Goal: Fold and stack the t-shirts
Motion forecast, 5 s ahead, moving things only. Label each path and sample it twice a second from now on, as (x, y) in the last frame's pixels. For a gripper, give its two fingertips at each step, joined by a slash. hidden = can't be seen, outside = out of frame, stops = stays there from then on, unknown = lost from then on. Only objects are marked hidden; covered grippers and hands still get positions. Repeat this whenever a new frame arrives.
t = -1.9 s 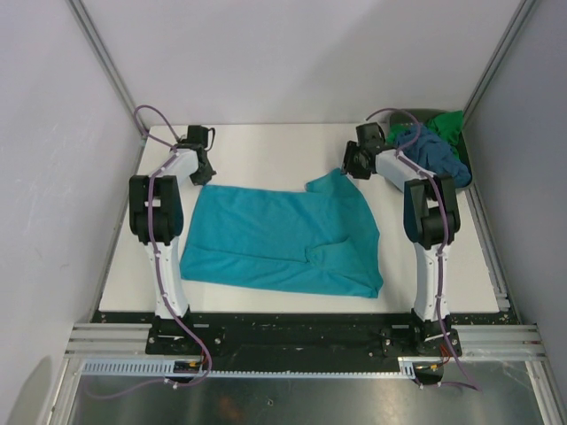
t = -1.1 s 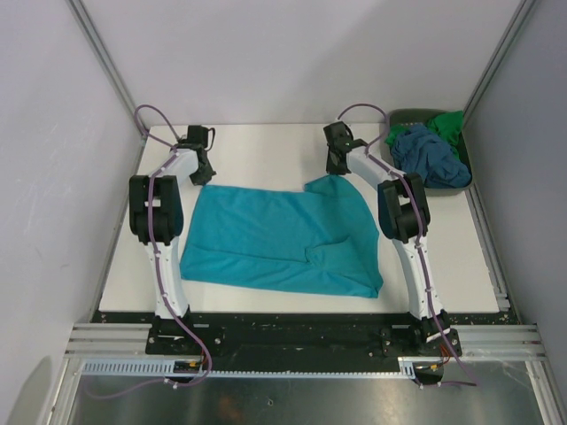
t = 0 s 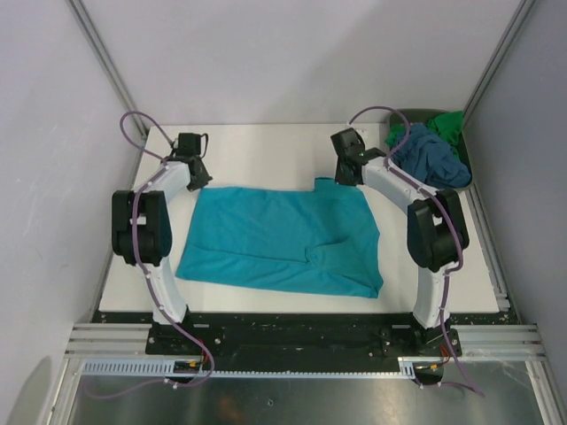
teal t-shirt: (285, 238) (284, 242) (282, 247) (282, 249) (281, 251) stops
robot's left gripper: (201, 186)/(201, 186) (197, 190)/(197, 190) (196, 198)/(196, 198) (189, 202)/(189, 202) (188, 207)/(188, 207) (188, 212)/(188, 212) (186, 225)/(195, 219) (186, 218)/(194, 212) (191, 230)/(199, 224) (194, 231)/(194, 231) (191, 223)/(191, 223)
robot's right gripper: (346, 182)/(346, 182) (347, 202)/(347, 202) (349, 221)/(349, 221) (349, 228)/(349, 228) (353, 236)/(353, 236) (353, 238)/(353, 238) (352, 254)/(355, 254) (334, 240)/(347, 240) (323, 251)/(336, 250) (315, 259)/(330, 257) (328, 257)/(346, 257)

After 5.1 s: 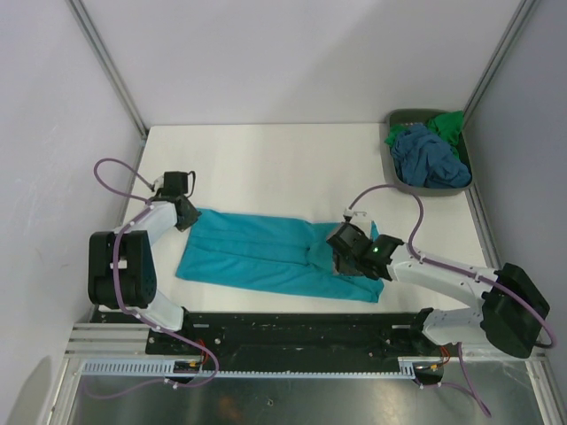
robot's left gripper: (191, 223)/(191, 223) (191, 223)/(191, 223) (191, 224)/(191, 224) (191, 224)/(191, 224) (187, 221)/(187, 221) (188, 231)/(194, 227) (192, 229)/(192, 229) (187, 225)/(187, 225) (185, 227)/(185, 227) (179, 229)/(189, 223) (196, 204)/(208, 198)
robot's right gripper: (337, 267)/(354, 267) (343, 274)/(357, 275) (349, 273)/(349, 273) (345, 275)/(345, 275) (346, 278)/(346, 278) (342, 277)/(342, 277) (344, 276)/(344, 276) (356, 276)/(356, 276) (349, 287)/(349, 287) (348, 275)/(365, 277) (355, 296)/(366, 302)

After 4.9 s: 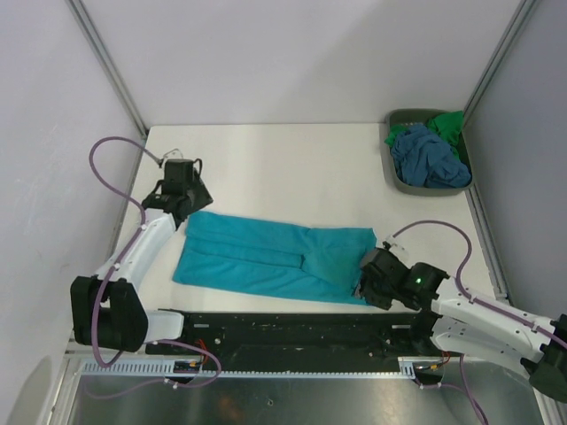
teal t-shirt: (276, 259) (276, 259) (277, 255) (264, 232) (263, 224) (271, 222) (281, 221) (288, 220) stops
robot's left gripper: (194, 203)/(206, 197) (204, 207)/(215, 202) (206, 205)/(217, 200) (221, 219)/(231, 217) (249, 246)/(255, 246) (251, 261)/(252, 261) (294, 257)/(295, 258) (302, 244)/(309, 244) (240, 254)/(245, 252) (239, 264)/(240, 264) (255, 274)/(255, 274)
robot's right gripper: (354, 294)/(366, 300) (357, 295)/(366, 303) (363, 277)/(370, 285) (338, 190)/(347, 195) (331, 171)/(344, 175) (333, 185)/(340, 188) (347, 166)/(355, 169) (346, 194)/(357, 198) (307, 293)/(317, 294) (297, 297)/(305, 300) (304, 298)/(306, 299)

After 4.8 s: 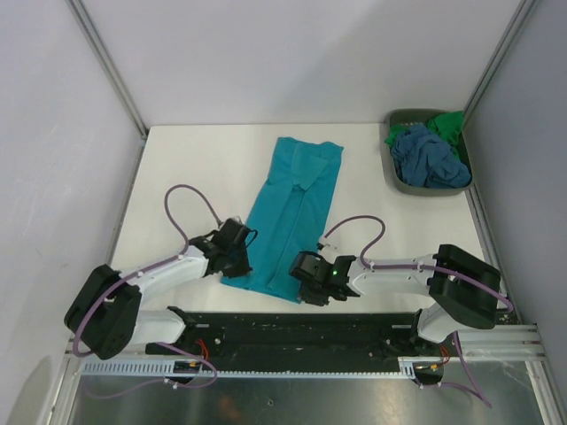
teal t-shirt: (288, 220) (294, 219) (299, 218) (299, 218) (299, 218) (300, 217) (301, 217) (302, 218) (305, 222) (304, 202) (305, 193)
robot's left gripper: (248, 273)/(248, 273) (276, 273)/(276, 273) (272, 265)/(277, 264) (245, 282)/(253, 280) (250, 282)/(259, 280) (254, 285)/(261, 284) (255, 288)/(263, 286) (263, 289)/(267, 289) (270, 291)/(270, 291) (289, 227)/(289, 227) (281, 199)/(281, 199)
robot's right gripper: (300, 298)/(305, 300) (321, 292)/(321, 292) (330, 286)/(339, 288) (327, 289)/(335, 291) (325, 290)/(330, 292) (333, 290)/(333, 290) (336, 289)/(336, 289) (337, 290)/(337, 290) (340, 290)/(340, 290) (336, 227)/(336, 227) (336, 197)/(336, 197)

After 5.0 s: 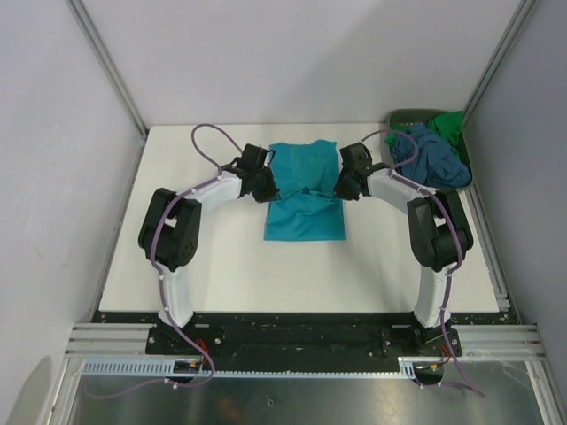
robot's left gripper: (280, 198)/(280, 198) (275, 191)/(275, 191) (264, 190)/(279, 184) (279, 186)/(279, 186) (277, 186)/(277, 186) (276, 185)/(276, 185) (272, 179)/(273, 179) (259, 219)/(261, 218) (257, 225)/(259, 224) (258, 226)/(260, 225) (259, 230)/(265, 227)
robot's right gripper: (337, 196)/(337, 196) (339, 186)/(339, 186) (335, 178)/(348, 184) (325, 189)/(329, 190) (324, 186)/(333, 189) (333, 183)/(340, 186) (342, 187)/(346, 189) (339, 218)/(343, 220) (341, 223)/(346, 225) (340, 228)/(345, 230) (342, 229)/(342, 229)

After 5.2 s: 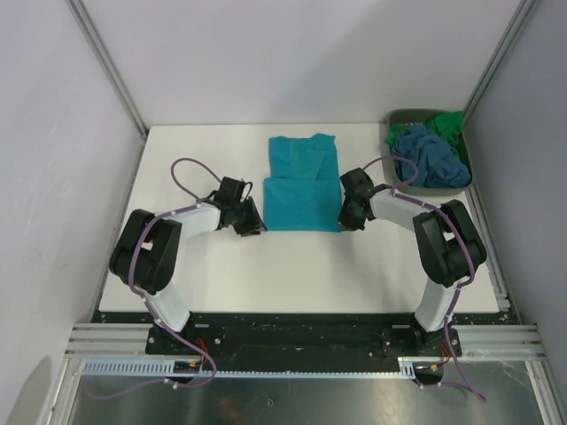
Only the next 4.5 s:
teal t-shirt: (304, 184) (304, 184) (305, 191) (301, 222) (302, 212) (302, 201) (305, 196) (306, 205) (303, 220) (300, 236)
robot's left gripper: (261, 232)/(266, 230) (265, 230)/(268, 228) (268, 234)/(268, 234) (263, 265)/(263, 265) (259, 255)/(259, 255) (264, 181)/(264, 181) (277, 169)/(277, 169) (275, 193)/(275, 193) (257, 226)/(257, 226) (260, 209)/(262, 208)
robot's right gripper: (342, 229)/(342, 229) (342, 229)/(342, 229) (344, 233)/(344, 233) (343, 266)/(343, 266) (346, 258)/(346, 258) (344, 186)/(344, 186) (338, 170)/(338, 170) (339, 192)/(339, 192) (333, 223)/(333, 223) (340, 207)/(344, 209)

